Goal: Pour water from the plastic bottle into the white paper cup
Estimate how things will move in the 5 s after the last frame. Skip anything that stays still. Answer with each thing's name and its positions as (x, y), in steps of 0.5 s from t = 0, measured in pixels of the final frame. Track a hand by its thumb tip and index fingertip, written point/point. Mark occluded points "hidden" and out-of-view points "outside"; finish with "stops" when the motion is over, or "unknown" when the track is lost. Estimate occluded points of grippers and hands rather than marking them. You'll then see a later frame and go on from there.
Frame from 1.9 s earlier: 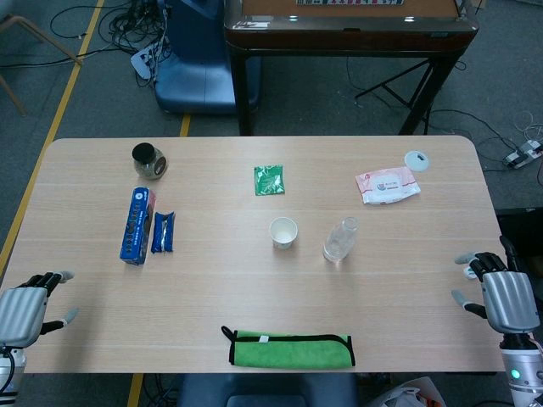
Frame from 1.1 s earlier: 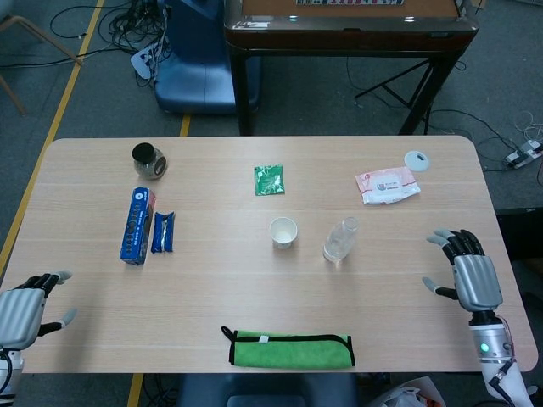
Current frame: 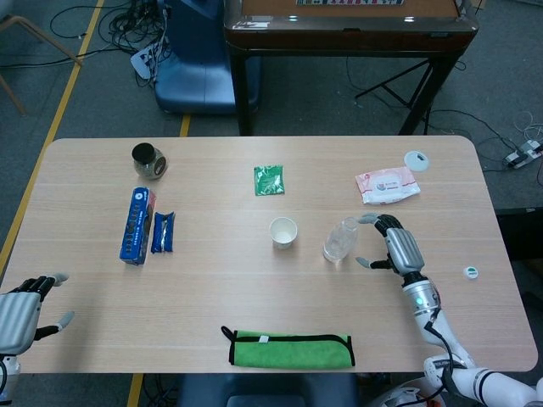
clear plastic bottle: (340, 240) (340, 240) (335, 242) (333, 244) (334, 243) (340, 238) (348, 229) (348, 220) (336, 215) (328, 213) (333, 211)
right robot hand: (357, 259)/(356, 220) (342, 260)/(344, 224) (332, 262)/(332, 225) (327, 263)/(327, 230) (327, 261)/(329, 231) (333, 254)/(335, 225) (344, 244)/(342, 216) (348, 235)/(343, 209) (341, 229)/(333, 205) (335, 226)/(326, 203) (337, 225)/(327, 202)

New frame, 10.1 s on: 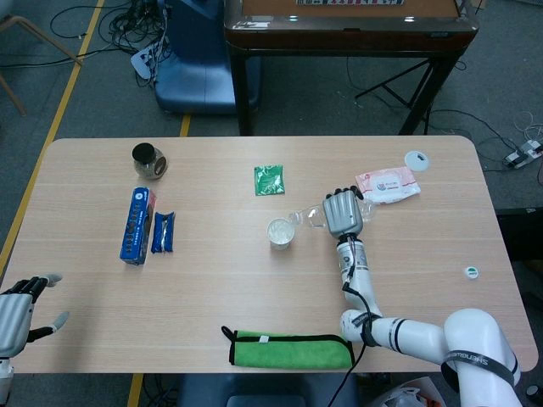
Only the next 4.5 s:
clear plastic bottle: (333, 215) (332, 224) (336, 235) (343, 242) (348, 243) stops
left robot hand: (68, 313)/(62, 276) (70, 314)/(64, 277) (70, 315)/(65, 278) (72, 315)/(67, 280) (72, 315)/(67, 280) (72, 315)/(67, 280) (72, 315)/(67, 280) (73, 315)/(68, 280) (74, 316)/(70, 280) (77, 315)/(74, 278)
right robot hand: (333, 227)/(326, 204) (342, 238)/(333, 214) (334, 248)/(331, 216) (338, 254)/(339, 224) (341, 258)/(345, 227) (343, 259)/(346, 225) (349, 262)/(349, 218) (373, 269)/(367, 222) (410, 290)/(401, 240) (429, 306)/(419, 256)

